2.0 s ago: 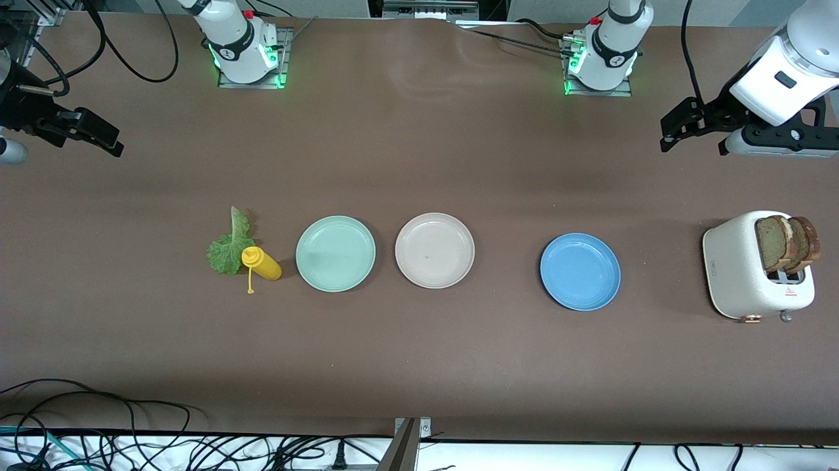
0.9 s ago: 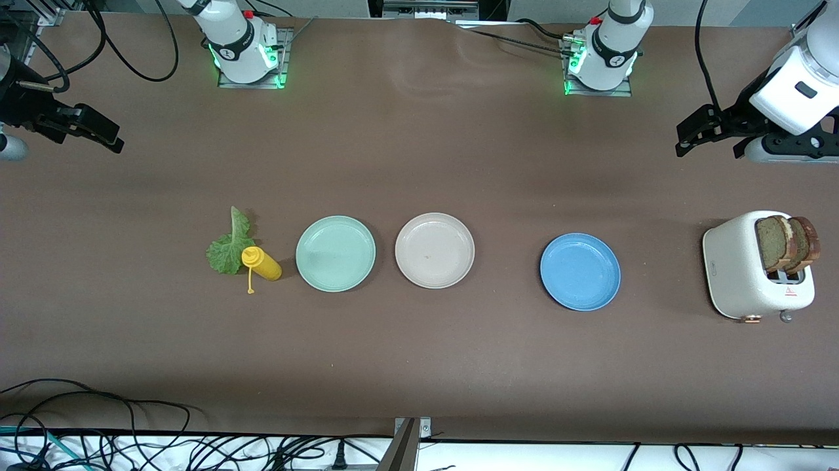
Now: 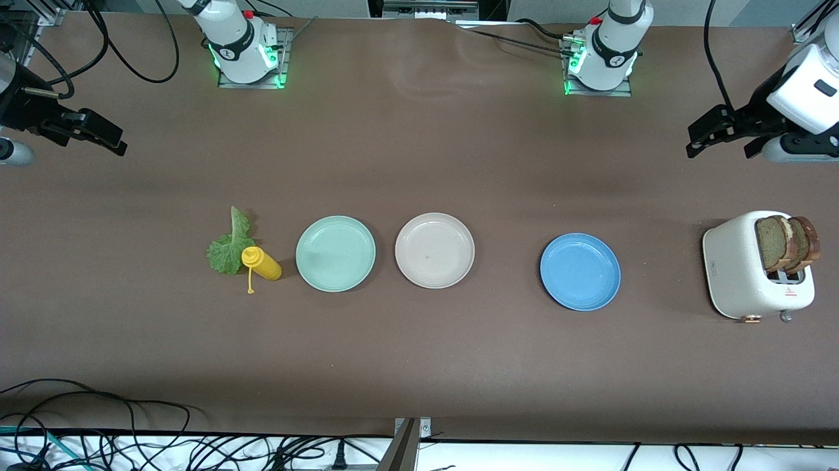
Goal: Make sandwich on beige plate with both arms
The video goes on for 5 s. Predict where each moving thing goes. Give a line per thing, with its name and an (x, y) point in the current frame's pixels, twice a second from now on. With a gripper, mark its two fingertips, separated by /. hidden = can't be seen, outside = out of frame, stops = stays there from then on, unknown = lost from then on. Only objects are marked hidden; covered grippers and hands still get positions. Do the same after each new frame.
robot's left gripper: (690, 152)/(743, 152) (694, 154)/(747, 154) (692, 156)/(745, 156) (692, 156)/(745, 156) (692, 157)/(744, 157) (691, 157)/(744, 157) (691, 157)/(744, 157) (691, 158)/(744, 158) (700, 162)/(751, 160) (702, 162)/(754, 160) (706, 163)/(758, 162)
robot's right gripper: (69, 142)/(121, 151) (72, 143)/(124, 152) (72, 144)/(124, 151) (74, 146)/(126, 153) (77, 148)/(128, 155) (79, 149)/(130, 156) (80, 150)/(131, 157) (80, 150)/(131, 157) (83, 152)/(134, 157) (109, 177)/(156, 178) (135, 196)/(178, 197)

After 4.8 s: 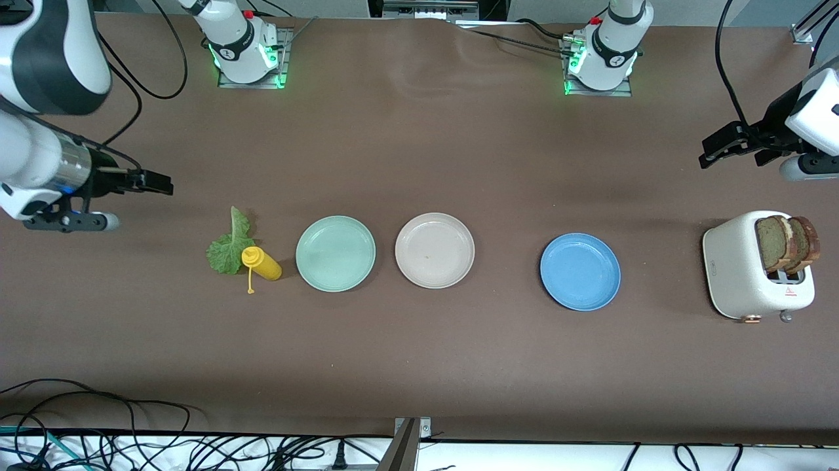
green lettuce leaf: (231, 245) (231, 245) (231, 245) (231, 245) (231, 245) (231, 245) (230, 245) (223, 249) (199, 248) (164, 248) (150, 244)
brown bread slice: (773, 243) (773, 243) (773, 243) (773, 243) (773, 243) (773, 243) (773, 243) (780, 237) (764, 220) (688, 214) (572, 218)
robot's left gripper: (703, 162)/(754, 160) (738, 179)/(790, 178) (750, 212)/(798, 214) (751, 226)/(796, 230) (755, 232)/(799, 237) (756, 236)/(794, 240) (771, 238)/(779, 239) (792, 228)/(797, 229) (794, 205)/(799, 206) (705, 199)/(710, 201) (584, 205)/(588, 207)
robot's right gripper: (125, 190)/(169, 191) (149, 202)/(190, 203) (173, 214)/(210, 215) (191, 220)/(226, 221) (206, 226)/(239, 227) (213, 229)/(245, 229) (225, 230)/(245, 231) (229, 233)/(230, 233) (200, 232)/(201, 232) (168, 230)/(169, 230) (154, 222)/(156, 222)

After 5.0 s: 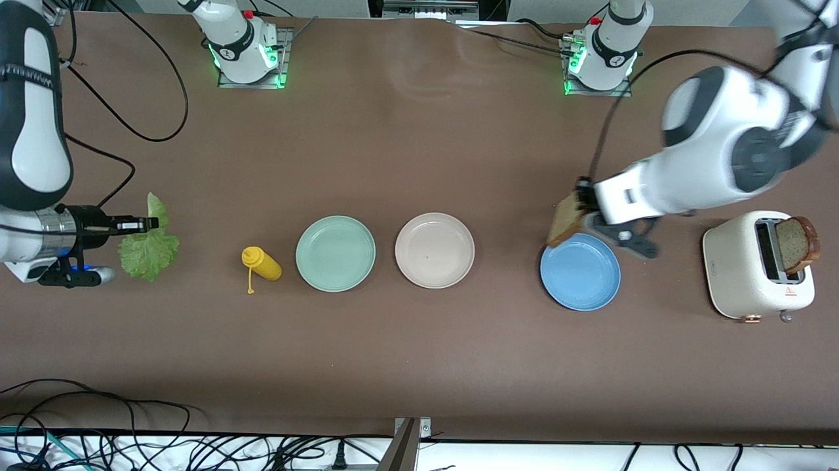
green lettuce leaf: (149, 243) (170, 234) (197, 221) (223, 214) (252, 216) (281, 225) (334, 236) (387, 245) (415, 248) (431, 250) (435, 250)
brown bread slice: (566, 218) (483, 229) (450, 235) (436, 239) (431, 243) (437, 249) stops
robot's left gripper: (579, 206)/(583, 208) (496, 220)/(499, 222) (454, 229)/(457, 230) (448, 236)/(451, 237) (440, 237)/(447, 240) (466, 246)/(488, 259) (532, 246)/(561, 263) (621, 236)/(662, 252) (676, 212)/(730, 223) (695, 182)/(749, 189) (695, 178)/(748, 185)
robot's right gripper: (154, 222)/(155, 222) (175, 212)/(177, 212) (207, 197)/(209, 197) (235, 190)/(237, 190) (262, 195)/(263, 195) (294, 205)/(296, 205) (343, 218)/(345, 219) (402, 229)/(403, 229) (428, 234)/(430, 234) (446, 236)/(447, 237) (434, 235)/(450, 243)

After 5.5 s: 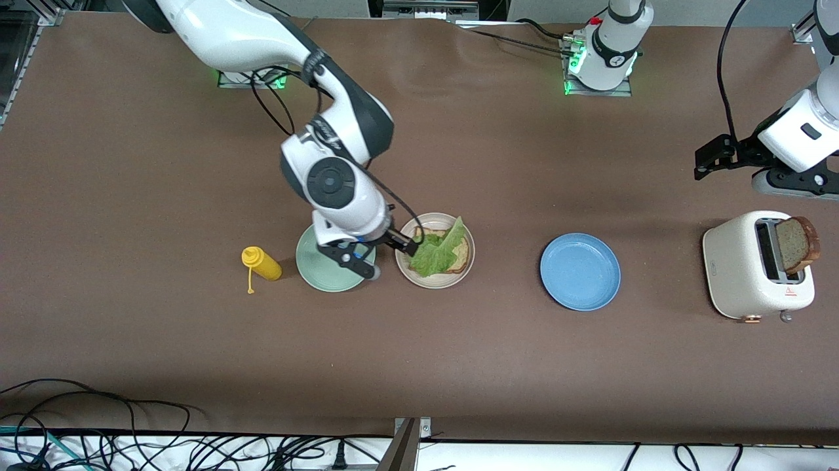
robot's left gripper: (698, 174)/(751, 180) (700, 174)/(753, 179) (705, 172)/(758, 176) (705, 170)/(759, 175) (706, 170)/(759, 175) (707, 170)/(760, 175) (708, 170)/(762, 175) stops
robot's right gripper: (370, 231)/(403, 250) (310, 221)/(348, 238) (254, 215)/(296, 221) (195, 219)/(235, 209) (186, 237)/(218, 215) (197, 249)/(220, 222) (213, 261)/(232, 231) (225, 273)/(241, 241) (241, 276)/(255, 243) (251, 274)/(264, 241) (257, 277)/(269, 244)

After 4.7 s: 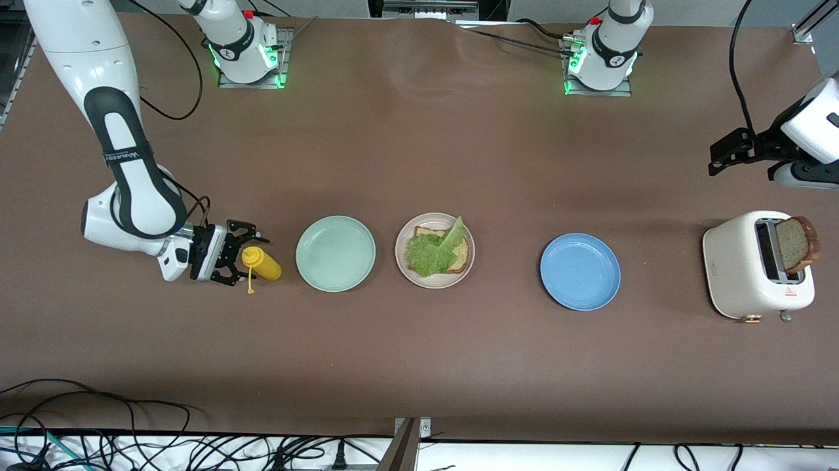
yellow mustard bottle: (262, 263) (263, 266) (264, 269) (270, 271) (295, 264) (321, 258) (353, 243) (363, 227) (374, 220) (375, 211) (369, 212)
robot's left gripper: (712, 170)/(767, 175) (719, 171)/(774, 174) (722, 171)/(776, 174) (744, 172)/(798, 172) (745, 173)/(796, 173) (736, 176)/(786, 176) (722, 179)/(772, 181) stops
robot's right gripper: (254, 275)/(266, 242) (259, 277)/(271, 245) (269, 271)/(273, 259) (264, 276)/(267, 269) (274, 275)/(277, 269) (304, 260)/(309, 254) (331, 231)/(337, 226) (347, 222)/(352, 217) (361, 215)/(365, 211) (360, 203)/(363, 198) (354, 206)/(356, 201)

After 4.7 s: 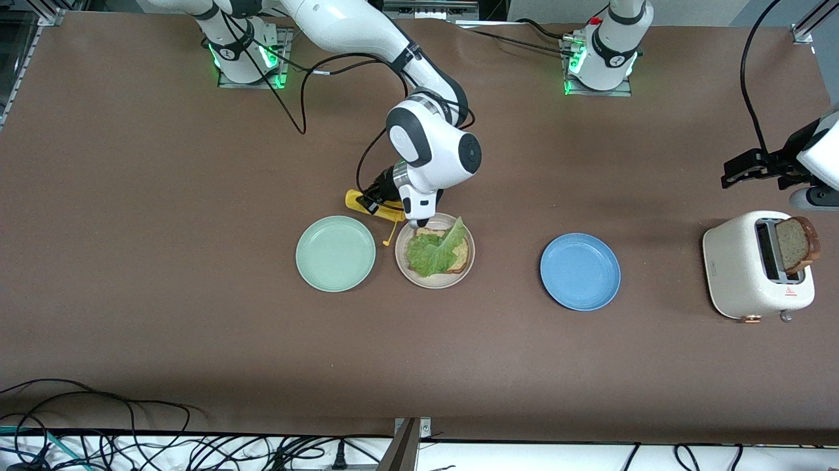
yellow mustard bottle: (374, 207) (366, 216) (359, 224) (323, 241) (284, 256) (247, 251) (238, 249) (251, 252) stops
robot's left gripper: (725, 182)/(777, 184) (725, 182)/(778, 184) (726, 182)/(779, 183) (727, 182)/(780, 183) (728, 182)/(780, 183) (727, 182)/(780, 183) (724, 181)/(776, 183) (722, 181)/(774, 182) (724, 182)/(775, 183) (724, 183)/(775, 184) (749, 186)/(800, 183)
robot's right gripper: (358, 201)/(361, 197) (349, 211)/(351, 206) (343, 220)/(346, 214) (310, 234)/(314, 228) (258, 251)/(262, 244) (239, 254)/(241, 247) (237, 254)/(239, 247) (257, 260)/(258, 254) (258, 260)/(259, 254) (253, 272)/(257, 243) (242, 273)/(250, 238)

